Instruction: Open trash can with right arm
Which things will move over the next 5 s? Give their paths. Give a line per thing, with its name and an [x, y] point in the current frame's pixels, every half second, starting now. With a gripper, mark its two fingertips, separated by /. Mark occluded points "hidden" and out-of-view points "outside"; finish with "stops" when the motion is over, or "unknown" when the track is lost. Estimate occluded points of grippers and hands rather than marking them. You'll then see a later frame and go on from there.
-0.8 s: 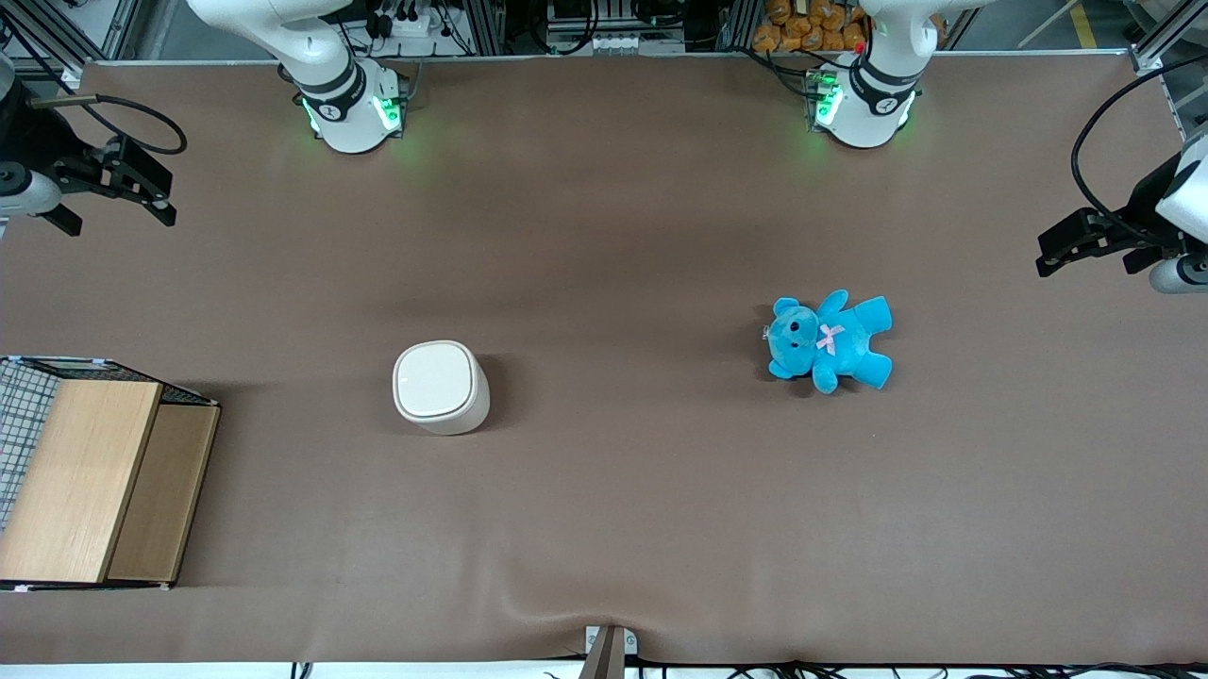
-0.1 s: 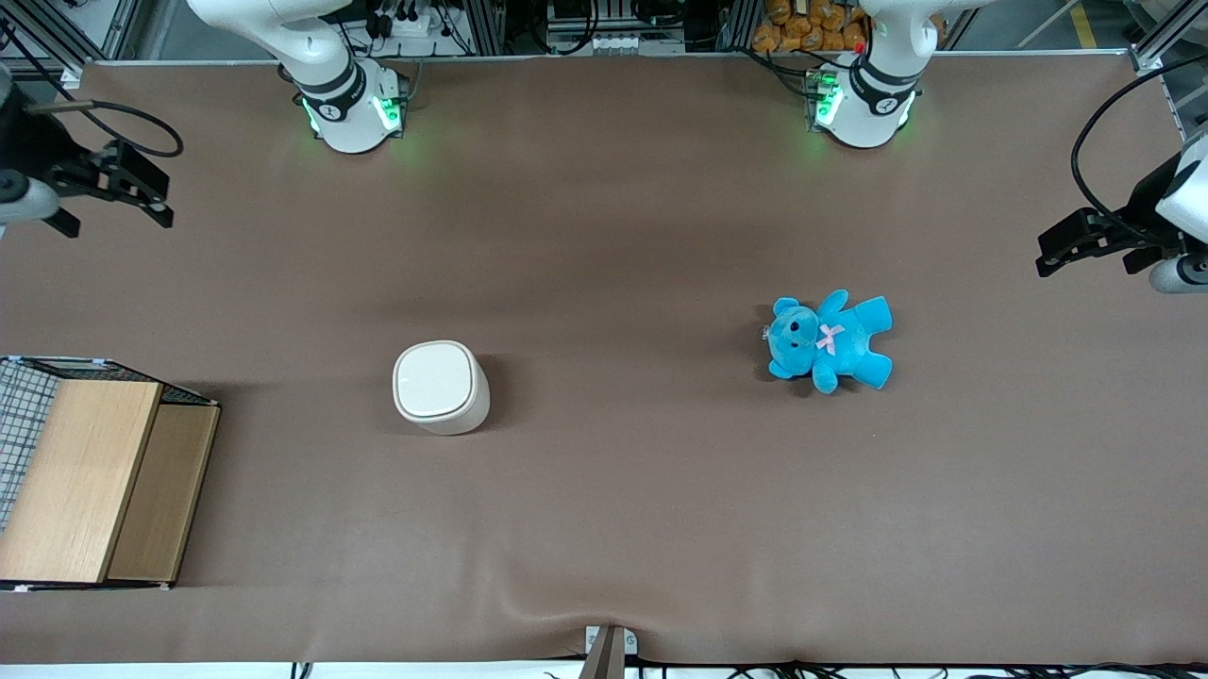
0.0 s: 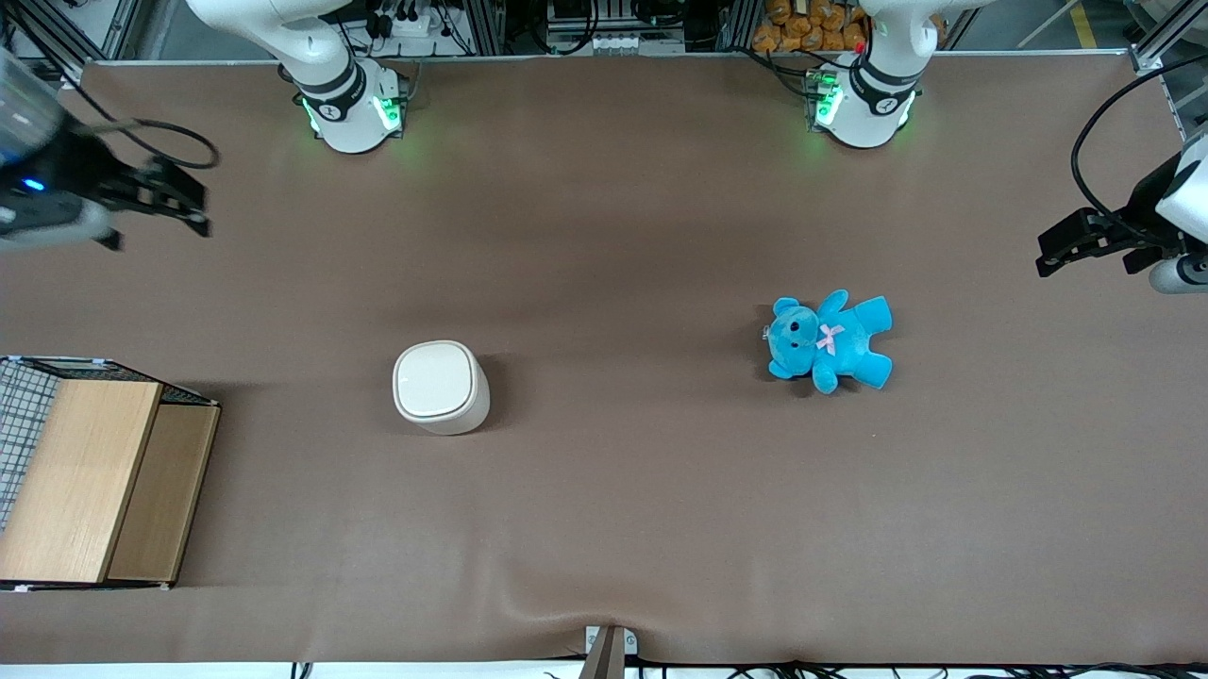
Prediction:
gripper: [125, 245]/[206, 231] [274, 321]/[332, 310] [375, 369]/[377, 368] [389, 383]/[390, 383] [398, 384]/[399, 384] [402, 383]/[403, 383] [403, 383]/[403, 383] [403, 384]/[404, 384] [367, 370]/[406, 368] [263, 331]/[335, 333] [127, 273]/[204, 279]

